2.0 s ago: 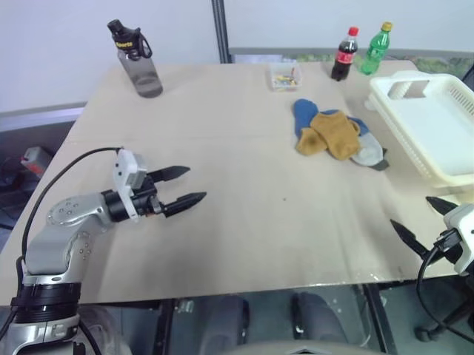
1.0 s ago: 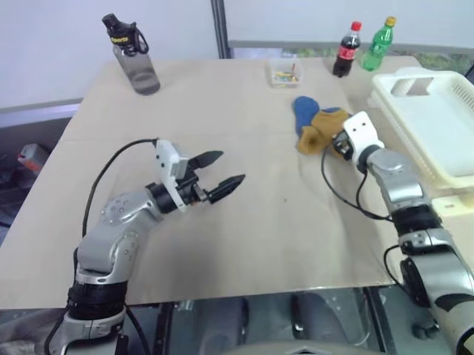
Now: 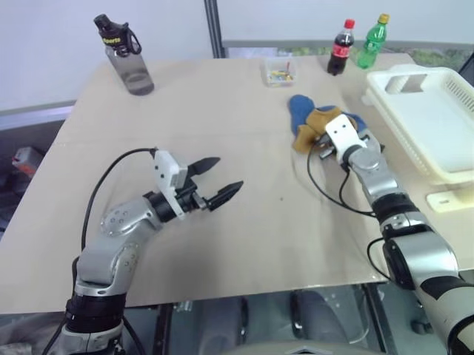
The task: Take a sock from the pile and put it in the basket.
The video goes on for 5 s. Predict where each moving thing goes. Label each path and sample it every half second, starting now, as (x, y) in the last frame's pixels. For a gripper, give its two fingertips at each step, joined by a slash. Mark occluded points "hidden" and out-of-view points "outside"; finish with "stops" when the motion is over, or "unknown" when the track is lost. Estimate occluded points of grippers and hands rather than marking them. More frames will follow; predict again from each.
mustard yellow sock: (330, 129) (315, 136) (298, 166) (290, 189) (282, 212) (281, 209) (279, 207) (278, 203) (281, 201) (294, 201) (316, 207)
left gripper: (221, 158)/(244, 181) (221, 154)/(244, 176) (229, 168)/(248, 186) (238, 184)/(252, 198) (247, 200)/(256, 210) (267, 207)/(271, 211) (288, 211)/(291, 214) (297, 209)/(301, 213) (261, 182)/(268, 195) (246, 185)/(255, 196) (247, 195)/(255, 207)
right gripper: (320, 133)/(327, 129) (315, 140)/(321, 136) (312, 177)/(319, 167) (316, 209)/(326, 192) (321, 242)/(333, 217) (324, 240)/(338, 216) (328, 241)/(343, 218) (327, 235)/(343, 214) (301, 210)/(317, 192) (315, 213)/(325, 202) (342, 215)/(345, 212)

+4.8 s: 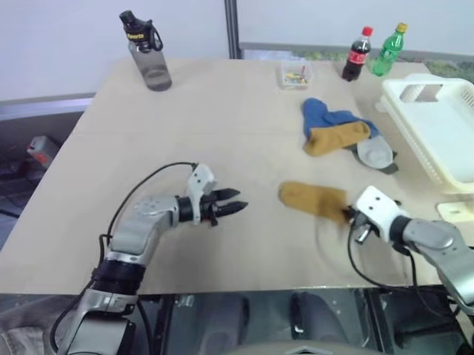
mustard yellow sock: (317, 201) (314, 215) (313, 223) stops
mustard yellow sock: (331, 138) (331, 138) (331, 138) (330, 137) (326, 136) (309, 143) (264, 174) (252, 185) (272, 183) (275, 186) (273, 191)
left gripper: (241, 192)/(249, 203) (257, 200)/(264, 212) (268, 203)/(275, 216) (263, 184)/(271, 196) (244, 156)/(256, 166) (234, 158)/(246, 167) (211, 168)/(223, 176) (219, 192)/(228, 198) (247, 193)/(252, 196) (266, 192)/(269, 195) (281, 192)/(283, 195)
right gripper: (343, 212)/(346, 209) (341, 221)/(344, 216) (340, 227)/(346, 213) (328, 199)/(342, 177) (303, 153)/(321, 141) (288, 159)/(295, 153) (249, 189)/(254, 182) (267, 203)/(275, 185) (298, 211)/(308, 191) (308, 211)/(320, 193) (314, 210)/(328, 193)

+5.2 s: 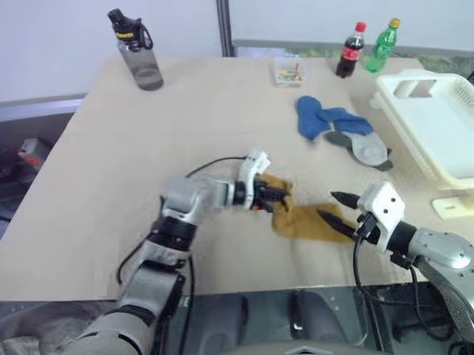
mustard yellow sock: (313, 223) (313, 224) (317, 226) (317, 225) (315, 225) (315, 225) (316, 223) (317, 223) (323, 227) (327, 233) (322, 233)
mustard yellow sock: (273, 193) (277, 189) (286, 187) (301, 190) (317, 217) (316, 218) (316, 220) (317, 221) (323, 225) (326, 231) (322, 231)
left gripper: (287, 192)/(289, 195) (277, 166)/(281, 170) (254, 166)/(263, 176) (267, 176)/(271, 179) (283, 207)/(286, 210) (279, 207)/(284, 211) (269, 197)/(279, 208) (290, 212)/(289, 219) (312, 216)/(306, 221) (318, 221)/(310, 227) (309, 232)/(301, 238)
right gripper: (316, 210)/(330, 193) (311, 199)/(326, 185) (305, 199)/(316, 191) (329, 198)/(334, 195) (350, 225)/(355, 221) (347, 221)/(354, 215) (348, 216)/(362, 203) (335, 222)/(342, 215) (330, 228)/(335, 225) (331, 234)/(336, 230) (330, 232)/(334, 228)

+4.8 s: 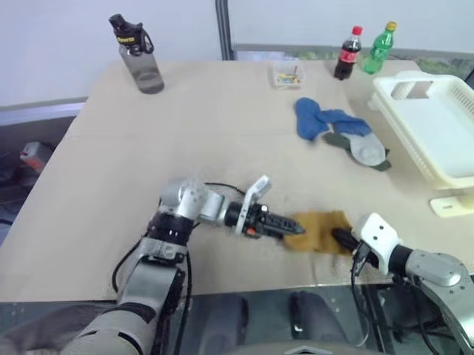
mustard yellow sock: (321, 233) (323, 233) (328, 234) (333, 234) (334, 234) (345, 240) (355, 243) (355, 243) (352, 237) (367, 191) (421, 134)
mustard yellow sock: (321, 231) (323, 231) (328, 232) (333, 233) (334, 233) (345, 239) (355, 242) (355, 241) (352, 236) (367, 190) (421, 133)
left gripper: (305, 231)/(298, 236) (315, 234)/(306, 241) (333, 223)/(324, 231) (345, 207)/(336, 217) (345, 205)/(337, 216) (357, 214)/(349, 224) (375, 246)/(367, 250) (312, 220)/(315, 231) (299, 214)/(301, 237) (297, 191)/(303, 218) (305, 154)/(320, 176)
right gripper: (331, 232)/(335, 229) (328, 231)/(332, 227) (332, 238)/(336, 233) (340, 240)/(345, 234) (340, 241)/(345, 235) (359, 247)/(364, 242) (388, 241)/(393, 237) (343, 235)/(370, 212) (347, 241)/(360, 232) (363, 202)/(369, 198) (417, 144)/(423, 139)

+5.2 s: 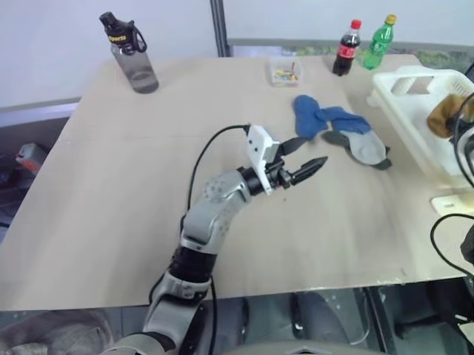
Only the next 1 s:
mustard yellow sock: (450, 116) (456, 135) (450, 132)
mustard yellow sock: (450, 115) (456, 135) (450, 132)
left gripper: (309, 138)/(328, 158) (310, 144)/(329, 163) (280, 170)/(293, 193)
right gripper: (447, 124)/(453, 118) (453, 141)/(461, 136) (387, 174)/(425, 159)

